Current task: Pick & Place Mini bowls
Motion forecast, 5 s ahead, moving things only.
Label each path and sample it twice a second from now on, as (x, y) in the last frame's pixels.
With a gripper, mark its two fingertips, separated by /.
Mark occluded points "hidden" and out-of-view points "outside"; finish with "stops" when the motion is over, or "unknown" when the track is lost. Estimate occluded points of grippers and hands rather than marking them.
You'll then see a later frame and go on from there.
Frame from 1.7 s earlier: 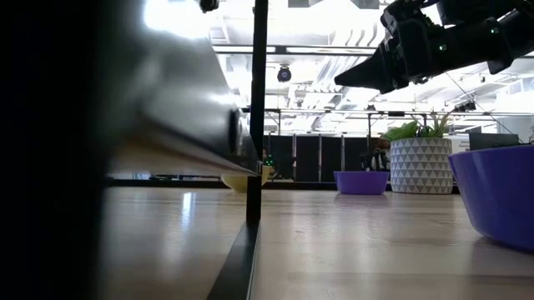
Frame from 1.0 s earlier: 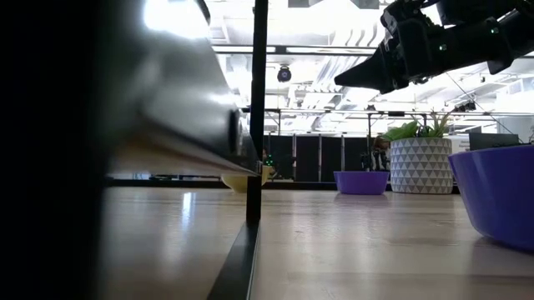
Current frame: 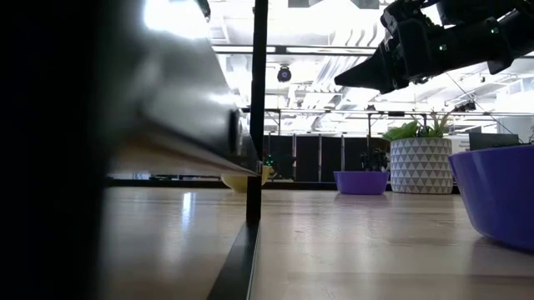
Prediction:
small purple bowl: (361, 182) (361, 182) (361, 182) (361, 182) (361, 182) (361, 182) (361, 182) (361, 182) (361, 182) (353, 176) (331, 161)
robot's left gripper: (144, 39)/(144, 39) (137, 15)/(136, 15) (139, 30)/(139, 30) outside (197, 25)/(196, 25) (229, 12)/(229, 12) (220, 50)/(220, 50) (208, 64)/(208, 64) (203, 83)/(203, 83) (199, 93)/(199, 93) (197, 93)/(197, 93)
robot's right gripper: (335, 81)/(335, 81) (335, 81)/(335, 81) (335, 81)/(335, 81) (335, 81)/(335, 81) (335, 82)/(335, 82) (349, 106)/(350, 106) (362, 137)/(367, 136) (360, 165)/(362, 162) (356, 186)/(359, 180) (347, 177)/(347, 177) (313, 143)/(313, 142)

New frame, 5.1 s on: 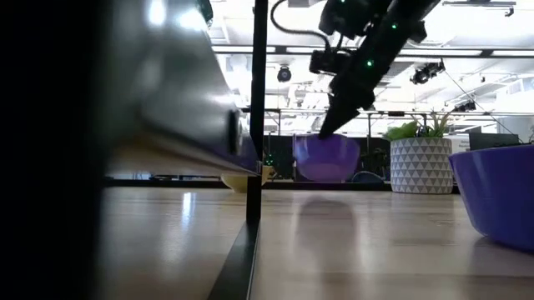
small purple bowl: (326, 157) (339, 182) (340, 182) (340, 181) (314, 173) (259, 155) (220, 178) (216, 182) (214, 183) (214, 183) (208, 178)
robot's left gripper: (197, 92)/(197, 92) (197, 93)/(197, 93) (196, 92)/(196, 92) (196, 92)/(196, 92) (194, 92)/(194, 92) (187, 95)/(187, 95) (185, 100)/(185, 100) (184, 104)/(184, 104) (190, 98)/(190, 98) (206, 135)/(203, 134) (209, 177)/(204, 180)
robot's right gripper: (320, 139)/(320, 139) (342, 159)/(347, 157) (357, 170)/(365, 169) (357, 188)/(362, 190) (320, 155)/(321, 156) (267, 156)/(267, 156) (238, 170)/(238, 170) (232, 147)/(237, 149) (278, 104)/(279, 104) (322, 90)/(322, 90) (324, 91)/(324, 91)

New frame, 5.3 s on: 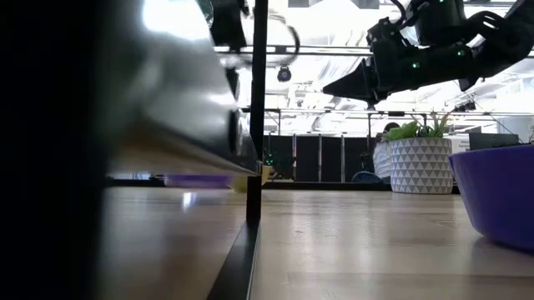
robot's left gripper: (194, 163)/(193, 163) (162, 88)/(162, 88) outside outside stops

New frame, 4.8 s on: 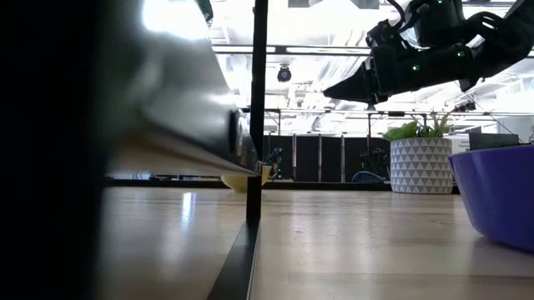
small purple bowl: (522, 197) (522, 197) (522, 197) (522, 197) (522, 197) (522, 197) (522, 197) (481, 165) (430, 126) (380, 88) (274, 156)
robot's left gripper: outside outside outside outside (200, 33)/(200, 33) (199, 73)/(199, 73) (199, 74)/(199, 74) (199, 75)/(199, 75) (198, 78)/(198, 78) stops
robot's right gripper: (324, 94)/(324, 94) (324, 94)/(324, 94) (324, 93)/(324, 93) (324, 93)/(324, 93) (331, 96)/(331, 96) (406, 90)/(404, 92) (517, 94)/(500, 112) outside/(517, 191) (477, 187)/(474, 189) (373, 107)/(373, 108) (276, 152)/(276, 153)

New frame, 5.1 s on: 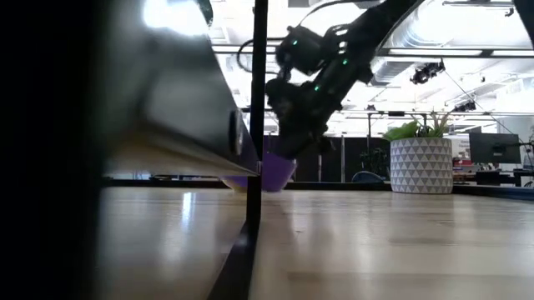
small purple bowl: (257, 170) (225, 182) (231, 183) (231, 183) (231, 183) (231, 183) (221, 183) hidden hidden hidden hidden
robot's left gripper: (197, 82)/(197, 82) (197, 82)/(197, 82) (197, 83)/(197, 83) (193, 87)/(193, 87) (207, 105)/(205, 101) (224, 145)/(219, 142) (214, 178)/(208, 180) (201, 138)/(200, 138) (106, 47)/(106, 47) outside outside
robot's right gripper: (272, 164)/(273, 164) (247, 158)/(251, 161) (259, 119)/(260, 120) (306, 115)/(306, 115) (324, 126)/(324, 126) stops

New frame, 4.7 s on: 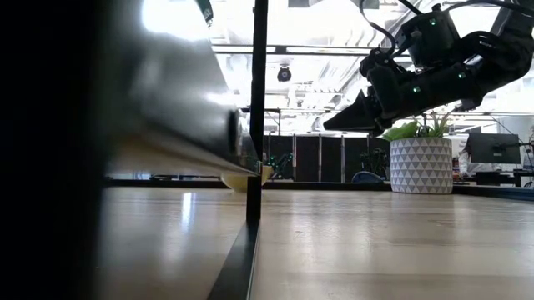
robot's left gripper: outside outside outside outside outside outside outside (210, 84)/(210, 84) (216, 116)/(216, 115) (238, 132)/(239, 133) (242, 152)/(243, 157)

